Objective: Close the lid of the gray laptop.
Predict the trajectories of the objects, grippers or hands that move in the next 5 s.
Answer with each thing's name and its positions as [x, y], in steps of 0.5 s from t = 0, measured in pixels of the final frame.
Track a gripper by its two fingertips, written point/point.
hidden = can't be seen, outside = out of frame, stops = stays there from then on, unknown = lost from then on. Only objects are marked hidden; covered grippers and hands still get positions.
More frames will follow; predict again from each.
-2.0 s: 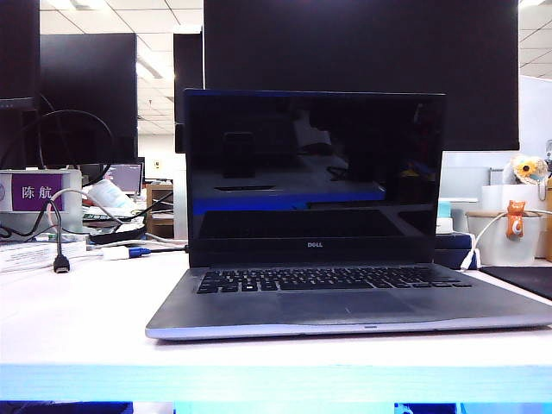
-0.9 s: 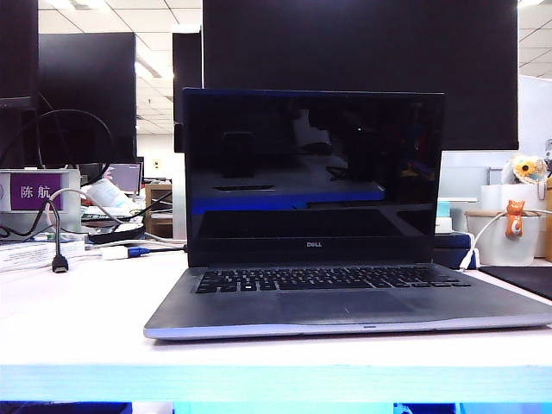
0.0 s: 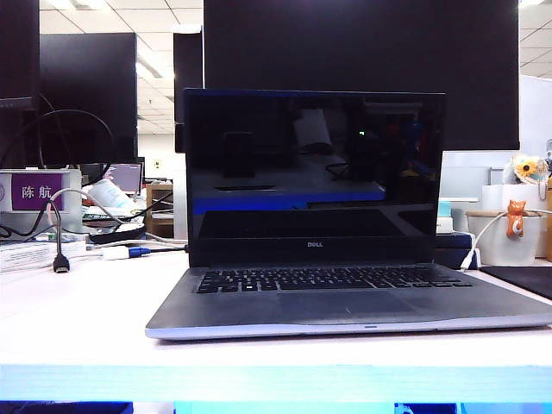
robot's left gripper: outside outside [156, 15]/[156, 15] [225, 68]/[225, 68] [224, 71]/[224, 71] [231, 126]/[231, 126] [245, 16]/[245, 16] [242, 74]/[242, 74] [237, 108]/[237, 108] [256, 116]/[256, 116] [305, 120]/[305, 120]
robot's right gripper: outside outside outside outside outside outside outside [519, 0]/[519, 0] [519, 1]/[519, 1] [519, 2]/[519, 2] [522, 7]/[522, 7]

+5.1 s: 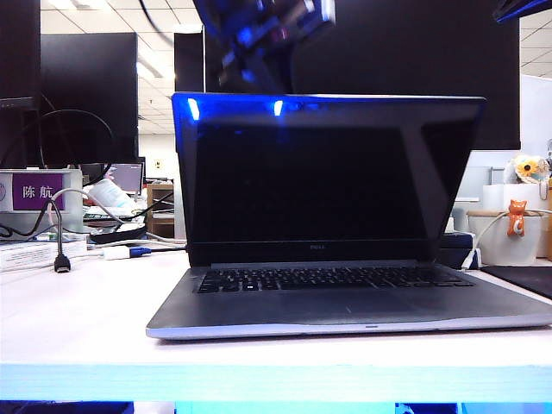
gray laptop: [329, 216] [331, 218] [331, 219] [332, 221] [332, 222] [332, 222] [332, 222] [332, 224] [333, 232] [335, 251] [336, 260]
robot's left gripper: [307, 124]/[307, 124] [307, 139]/[307, 139] [319, 124]/[319, 124] [314, 132]/[314, 132] [297, 87]/[297, 87] [251, 71]/[251, 71] [262, 75]/[262, 75] [253, 117]/[253, 117] [280, 137]/[280, 137] [280, 187]/[280, 187] [284, 198]/[284, 198]
robot's right gripper: [522, 7]/[522, 7] [522, 9]/[522, 9] [524, 11]/[524, 11] [524, 12]/[524, 12] [525, 20]/[525, 20] [525, 21]/[525, 21] [525, 20]/[525, 20] [525, 21]/[525, 21] [525, 21]/[525, 21] [526, 23]/[526, 23] [528, 35]/[528, 35]

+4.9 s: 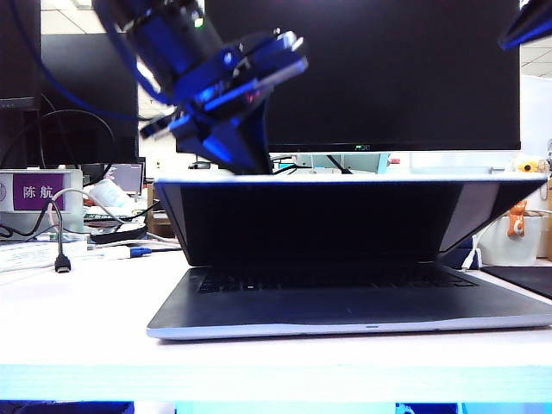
gray laptop: [336, 254] [337, 281] [338, 296] stops
robot's left gripper: [285, 190]/[285, 190] [279, 229]/[279, 229] [271, 247]/[271, 247] [267, 227]/[267, 227] [53, 7]/[53, 7] outside outside outside outside outside outside
robot's right gripper: [528, 33]/[528, 33] [528, 35]/[528, 35] [528, 35]/[528, 35] [528, 35]/[528, 35] [533, 33]/[533, 33] outside outside stops

